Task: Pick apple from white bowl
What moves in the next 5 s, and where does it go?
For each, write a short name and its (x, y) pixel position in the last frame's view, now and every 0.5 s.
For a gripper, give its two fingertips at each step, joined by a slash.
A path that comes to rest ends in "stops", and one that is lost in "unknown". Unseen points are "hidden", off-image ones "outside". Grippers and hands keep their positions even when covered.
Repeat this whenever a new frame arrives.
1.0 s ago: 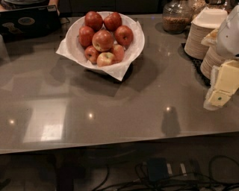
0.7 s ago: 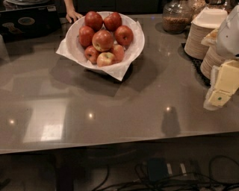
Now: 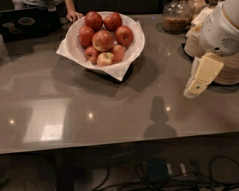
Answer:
robot gripper with cream fingers: (189, 95)/(187, 35) (167, 81)/(174, 29) (149, 70)/(161, 22) (131, 61)/(146, 18) (114, 56)/(130, 16) (110, 56)/(127, 17) (102, 53)/(116, 18) (96, 51)/(108, 22) (94, 51)/(105, 26) (95, 52)/(105, 28) (96, 52)/(105, 29)

